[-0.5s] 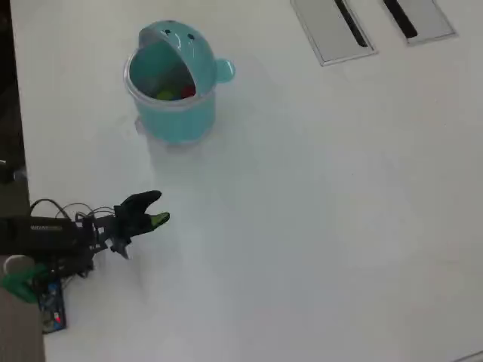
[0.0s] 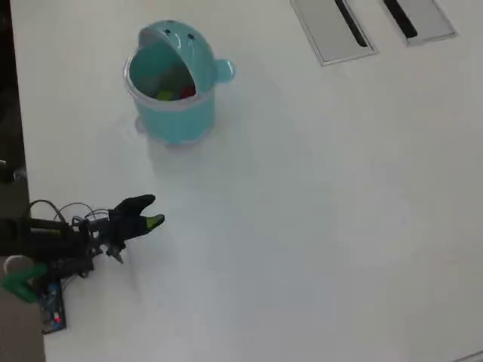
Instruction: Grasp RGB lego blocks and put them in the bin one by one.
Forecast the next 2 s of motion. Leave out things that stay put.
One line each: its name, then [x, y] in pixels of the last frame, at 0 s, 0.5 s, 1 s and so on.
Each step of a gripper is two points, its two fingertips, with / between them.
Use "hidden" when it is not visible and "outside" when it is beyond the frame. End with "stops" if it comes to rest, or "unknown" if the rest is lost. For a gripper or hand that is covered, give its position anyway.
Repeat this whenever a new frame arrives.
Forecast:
gripper: [158, 202]/[161, 214] [163, 214]/[161, 222] [161, 226]/[154, 232] stops

